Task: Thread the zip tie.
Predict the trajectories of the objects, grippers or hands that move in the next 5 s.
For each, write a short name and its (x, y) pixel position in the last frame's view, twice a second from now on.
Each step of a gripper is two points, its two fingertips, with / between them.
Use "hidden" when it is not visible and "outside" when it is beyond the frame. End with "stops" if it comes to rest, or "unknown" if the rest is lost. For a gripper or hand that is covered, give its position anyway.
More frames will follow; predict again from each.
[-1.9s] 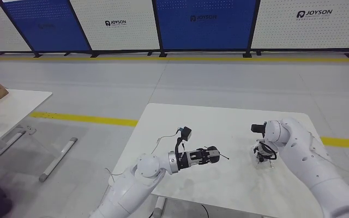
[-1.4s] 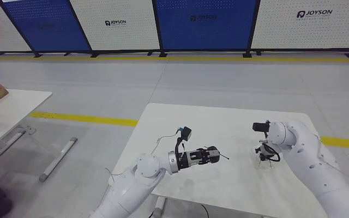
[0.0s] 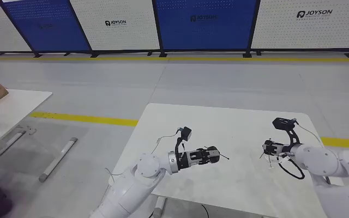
black zip tie (receiving head): (216, 153) (216, 153) (216, 153) (217, 148) (216, 140) (213, 137) stops
black zip tie (threading tail): (266, 149) (266, 149) (263, 140) (262, 139) (262, 139) (259, 138) (253, 136) (250, 132) (255, 130) (248, 134) (249, 134)
robot's left gripper: (221, 152)/(221, 152) (221, 152)/(221, 152) (221, 152)/(221, 152) (221, 151)/(221, 150) (222, 141)/(222, 141) (217, 136)/(217, 136) stops
robot's right gripper: (263, 147)/(263, 147) (263, 147)/(263, 147) (259, 137)/(259, 137) (259, 136)/(259, 136) (259, 136)/(259, 136) (259, 136)/(260, 136) (250, 132)/(250, 132) (248, 129)/(248, 129) (253, 125)/(253, 126) (246, 129)/(246, 129) (247, 130)/(247, 130)

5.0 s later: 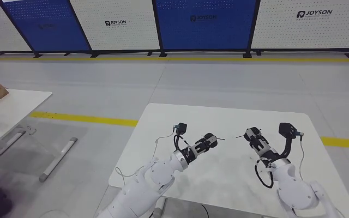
black zip tie (threading tail): (249, 134) (244, 134) (240, 135) (237, 136) stops
robot's right gripper: (247, 130)/(247, 130) (237, 133)/(237, 133) (236, 131)/(236, 131) (233, 132)/(233, 132) (235, 132)/(235, 132) stops

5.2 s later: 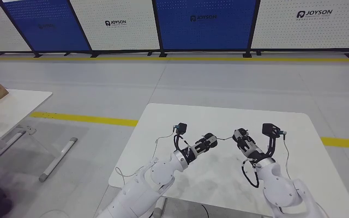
black zip tie (threading tail): (237, 136) (233, 135) (236, 135) (238, 135) (236, 136) (237, 136) (237, 135) (236, 136) (237, 136) (234, 136) (228, 136)
robot's right gripper: (235, 131)/(235, 131) (231, 131)/(231, 131) (229, 133)/(229, 133) (236, 131)/(236, 131) (233, 131)/(233, 131) (234, 131)/(235, 131) (235, 130)/(235, 130) (233, 132)/(234, 132) (235, 131)/(235, 131) (233, 131)/(233, 132) (227, 132)/(227, 132)

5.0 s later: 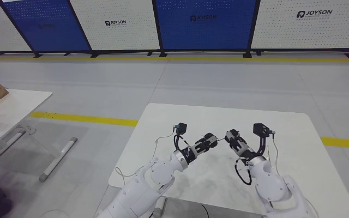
robot's right gripper: (227, 132)/(227, 132) (229, 131)/(229, 131) (228, 131)/(228, 131) (229, 131)/(231, 132) (227, 132)/(236, 136) (223, 135)/(233, 138) (227, 136)/(228, 136) (224, 137)/(225, 137) (223, 137)/(235, 140) (229, 137)/(229, 137) (227, 138)/(227, 138)

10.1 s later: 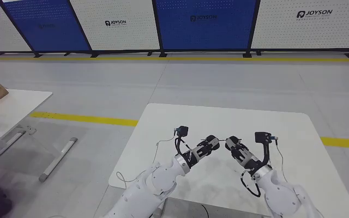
black zip tie (receiving head): (212, 140) (213, 140) (212, 139) (211, 139) (210, 138) (209, 136) (207, 134) (207, 133) (209, 134) (211, 135) (213, 137)
black zip tie (threading tail): (230, 140) (230, 140) (229, 140) (229, 139) (228, 138) (225, 135) (221, 132) (221, 131) (223, 132) (225, 134) (227, 135)
robot's left gripper: (219, 138)/(219, 138) (221, 138)/(221, 138) (219, 138)/(219, 138) (218, 136)/(218, 136) (220, 138)/(220, 138) (218, 136)/(218, 136) (214, 131)/(214, 131) (214, 130)/(214, 130) (216, 131)/(216, 131) (220, 134)/(220, 134) (221, 134)/(221, 134)
robot's right gripper: (226, 139)/(226, 139) (225, 139)/(225, 139) (222, 139)/(229, 139) (223, 138)/(235, 140) (227, 139)/(227, 139) (225, 138)/(233, 139) (231, 140)/(248, 147) (226, 144)/(249, 142) (220, 148)/(243, 143) (218, 143)/(241, 139) (224, 139)/(228, 139)

